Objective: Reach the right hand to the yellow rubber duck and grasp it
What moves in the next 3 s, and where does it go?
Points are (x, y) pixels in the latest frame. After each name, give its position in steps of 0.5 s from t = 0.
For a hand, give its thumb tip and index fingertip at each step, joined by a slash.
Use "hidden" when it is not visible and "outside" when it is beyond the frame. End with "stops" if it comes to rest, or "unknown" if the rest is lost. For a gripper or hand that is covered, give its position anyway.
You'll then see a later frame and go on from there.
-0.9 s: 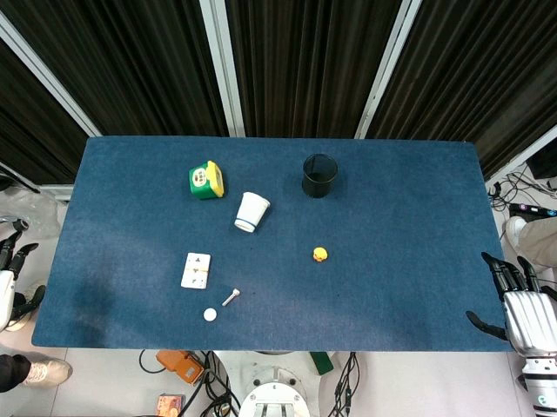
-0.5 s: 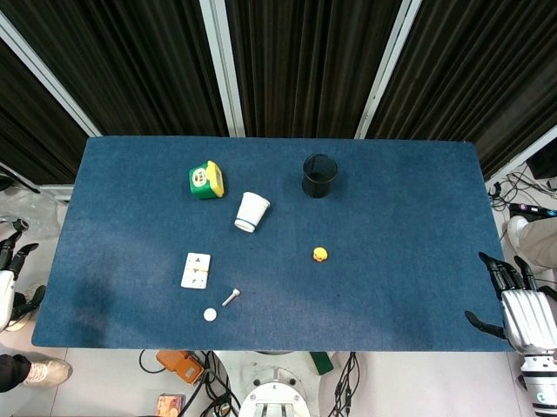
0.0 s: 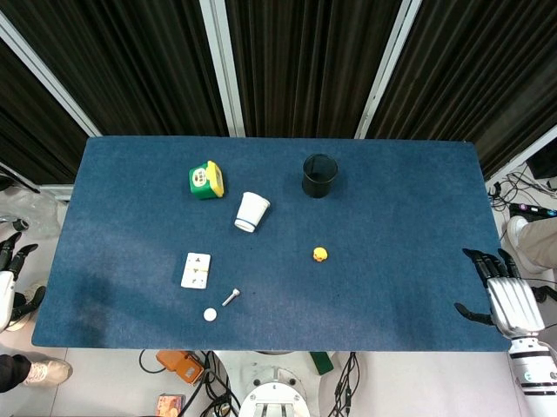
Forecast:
right robot hand: (456, 305)/(464, 250) (410, 287)/(407, 246) (371, 273)/(364, 242) (345, 266)/(339, 241) (330, 262)/(326, 242) (323, 263)/(320, 245) (319, 260)/(317, 244)

